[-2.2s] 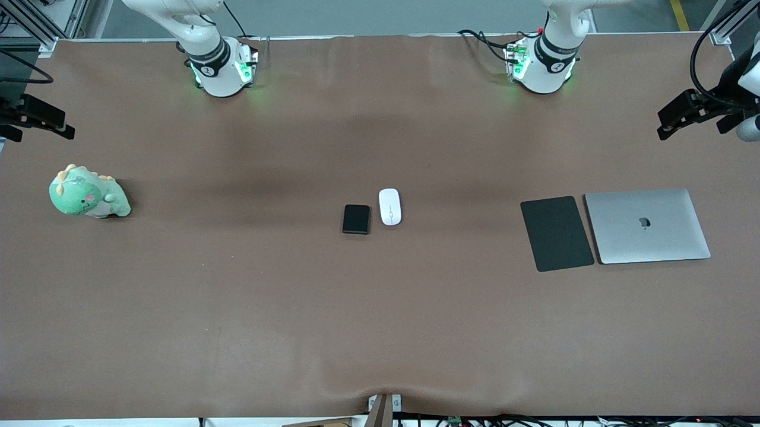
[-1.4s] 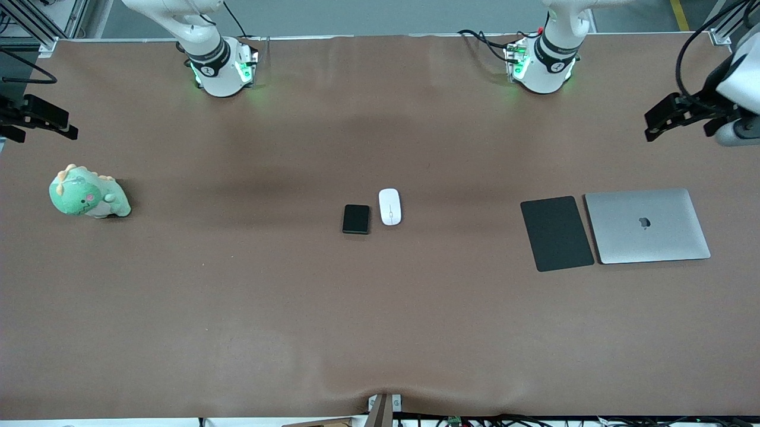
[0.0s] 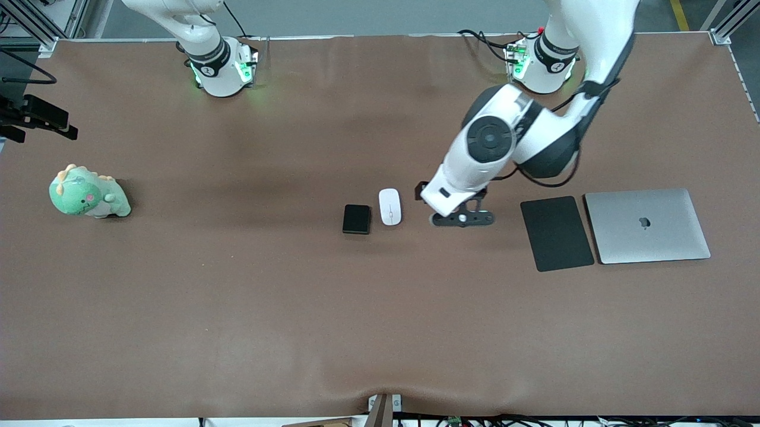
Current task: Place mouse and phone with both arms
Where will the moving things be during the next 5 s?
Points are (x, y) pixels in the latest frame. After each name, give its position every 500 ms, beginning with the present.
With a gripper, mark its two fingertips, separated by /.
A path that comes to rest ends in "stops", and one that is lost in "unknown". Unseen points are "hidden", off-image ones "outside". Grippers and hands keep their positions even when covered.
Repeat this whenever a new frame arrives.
white computer mouse: (389, 206) (389, 206) (389, 206) (389, 206) (391, 207) (394, 210) (444, 232) hidden (564, 243) (556, 242) (557, 239)
robot's left gripper: (426, 200)/(462, 199) (392, 199)/(423, 195) (377, 200)/(407, 194) (377, 204)/(404, 199) (379, 205)/(402, 201) (381, 208)/(400, 204) (426, 231)/(447, 226) (520, 239)/(543, 236) (555, 243)/(576, 239) (547, 243)/(567, 240) (551, 237)/(571, 235)
robot's right gripper: (27, 138)/(75, 135) (27, 138)/(75, 135) (27, 138)/(75, 135) (26, 138)/(75, 135) (28, 138)/(76, 135) (109, 177)/(152, 166) (219, 214)/(256, 196) (297, 222)/(330, 210) (342, 212)/(374, 207) (341, 224)/(371, 220) (338, 229)/(368, 228)

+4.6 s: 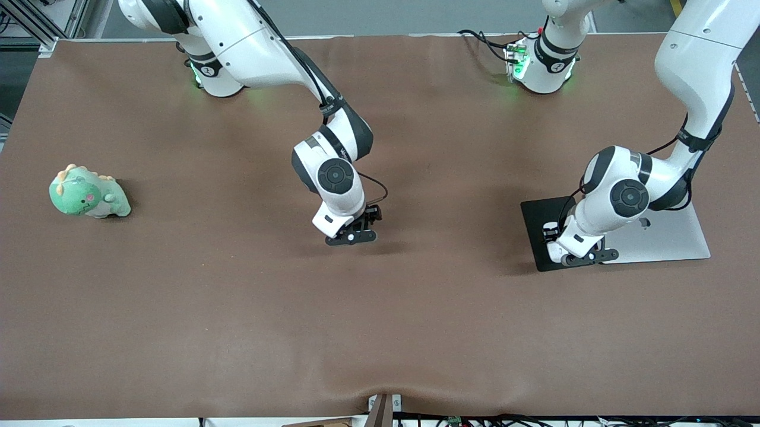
small black phone: hidden (356, 219) (356, 219) (355, 221) (320, 223) (227, 225) (170, 225) (149, 223) (146, 219) stops
robot's left gripper: (545, 241)/(565, 239) (550, 236)/(570, 234) (546, 235)/(572, 232) (559, 250)/(593, 247) (608, 232)/(653, 224) (630, 200)/(679, 193) (652, 165)/(708, 160) (662, 139)/(716, 132) (655, 139)/(708, 133) stops
robot's right gripper: (340, 225)/(370, 222) (338, 229)/(368, 228) (338, 228)/(368, 231) (343, 229)/(367, 231) (303, 233)/(330, 239) (209, 239)/(237, 241) (145, 242)/(171, 241) (122, 235)/(148, 234) (126, 230)/(150, 229) stops

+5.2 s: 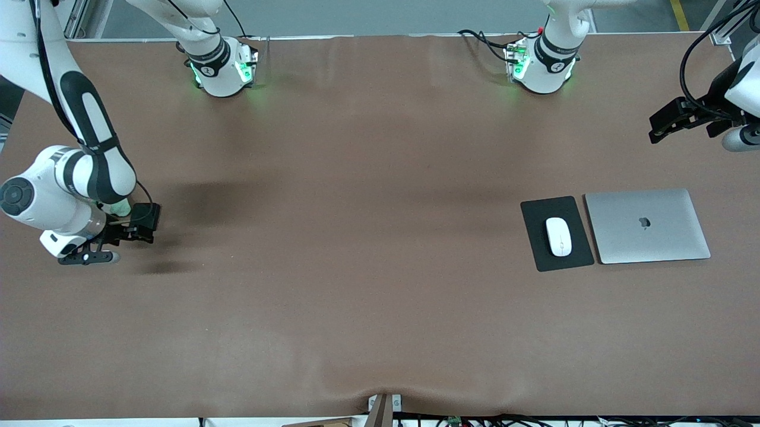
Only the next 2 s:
robot's right gripper: (118, 242)/(149, 240) (101, 235)/(139, 231) (89, 179)/(132, 178) (43, 143)/(90, 143) (33, 144)/(80, 143)

